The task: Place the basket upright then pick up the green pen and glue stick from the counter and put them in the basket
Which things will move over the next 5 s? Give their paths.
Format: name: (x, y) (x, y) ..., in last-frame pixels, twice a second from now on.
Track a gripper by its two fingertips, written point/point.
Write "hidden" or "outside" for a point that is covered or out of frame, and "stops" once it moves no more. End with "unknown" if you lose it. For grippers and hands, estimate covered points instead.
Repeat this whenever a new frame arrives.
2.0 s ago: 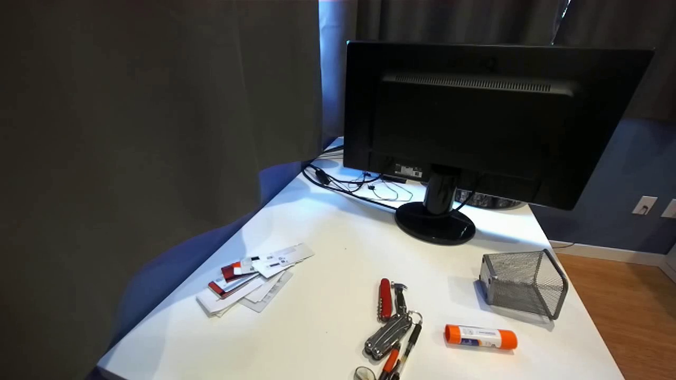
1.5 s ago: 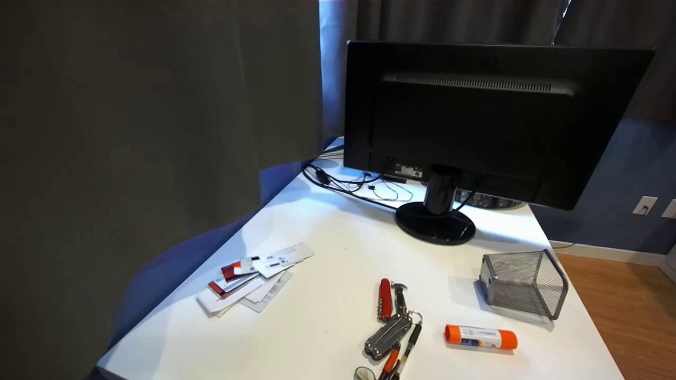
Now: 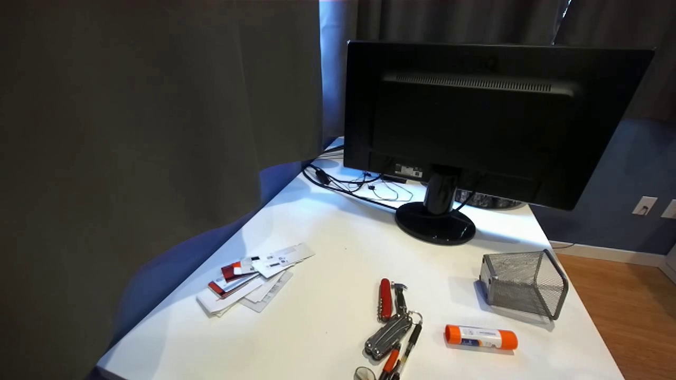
grey wire mesh basket: (524, 283) (524, 283) (524, 283) (523, 282) (521, 276) (519, 270) (531, 270) (546, 271) (560, 272) (563, 271) (548, 278)
gripper: outside (673, 282)/(659, 251) (606, 272)/(591, 244) (570, 273)/(552, 242) (545, 275)/(535, 256) (533, 252)/(532, 250) (534, 235)/(533, 233) (544, 255)/(542, 254) (556, 247)/(554, 248) (558, 249)/(556, 249) (543, 257)/(542, 258)

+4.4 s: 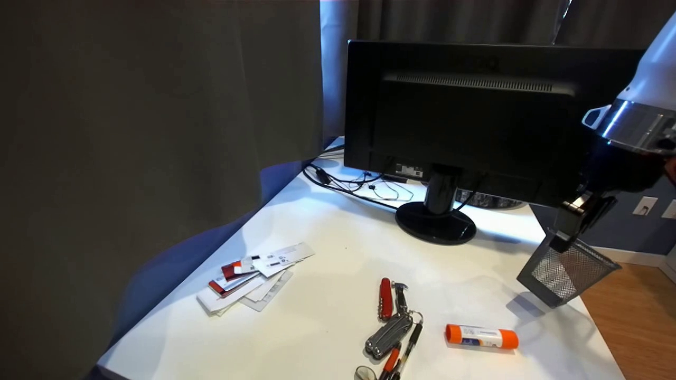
grey wire mesh basket: (566, 269) (550, 277) (544, 279) (537, 280) (531, 282) stops
gripper: (560, 247)/(559, 248) (545, 256)/(543, 257) (541, 257)/(532, 262) (539, 231)/(517, 241) (536, 229)/(528, 253) (534, 246)/(539, 277) (518, 270)/(533, 308) (487, 319)/(508, 371) (500, 355)/outside (496, 371)/outside outside

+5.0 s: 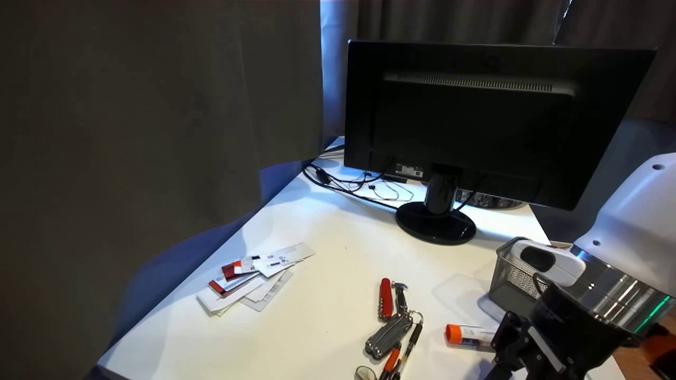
green pen: hidden hidden hidden hidden (523, 365) (536, 314) (535, 248) (535, 222) (529, 227) (523, 233) (519, 241)
gripper: outside outside outside outside (483, 358)/(486, 366) (503, 302)/(506, 309) (510, 225)/(512, 229) (518, 195)/(519, 198) (512, 208)/(512, 211) (503, 216)/(503, 218) (499, 225)/(499, 228)

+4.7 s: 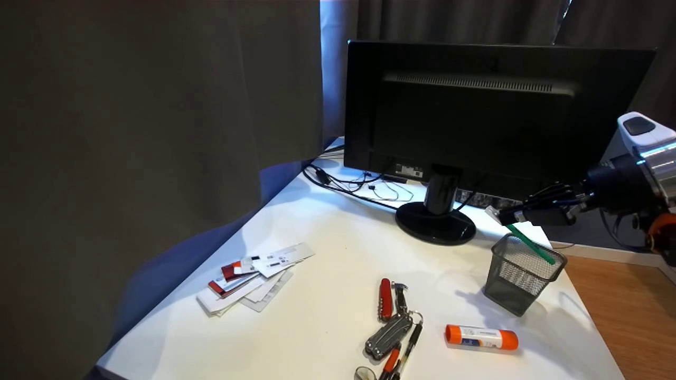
green pen: (521, 235) (518, 244) (513, 258) (510, 270) (510, 274) (510, 274) (510, 274) (510, 274) (510, 274) hidden hidden
gripper: (503, 218)/(502, 220) (498, 228)/(497, 231) (500, 232)/(499, 235) (503, 234)/(501, 242) (515, 213)/(511, 231) (516, 234)/(519, 264) (522, 277)/(536, 321) (507, 294)/(527, 344) (491, 307)/(513, 356) (484, 319)/(502, 359) (484, 317)/(505, 363)

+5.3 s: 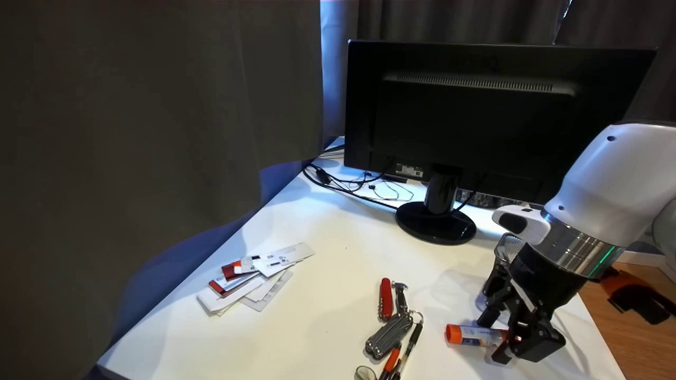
orange and white glue stick: (481, 337) (481, 340) (478, 329) (480, 296) (512, 257) (552, 235) (576, 234) (599, 232) (588, 229) (574, 225) (570, 224)
gripper: (485, 325)/(500, 359) (489, 335)/(496, 351) (482, 324)/(489, 340) (482, 292)/(488, 306) (508, 247)/(515, 260) (570, 221)/(579, 233) (612, 218)/(624, 230) (603, 221)/(616, 235) (586, 212)/(597, 224) (571, 214)/(579, 226) (571, 214)/(579, 226)

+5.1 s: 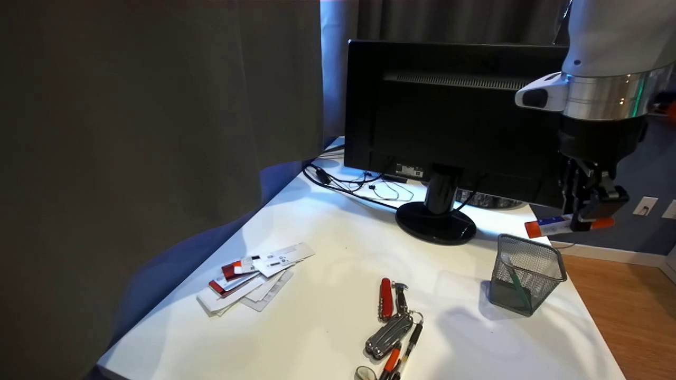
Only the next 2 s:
green pen: (517, 283) (511, 277) (508, 274) stops
orange and white glue stick: (570, 224) (553, 259) (522, 280) (516, 282) (515, 284)
gripper: (571, 214)/(579, 226) (570, 210)/(580, 229) (568, 197)/(586, 234) (555, 199)/(569, 235) (537, 204)/(544, 238)

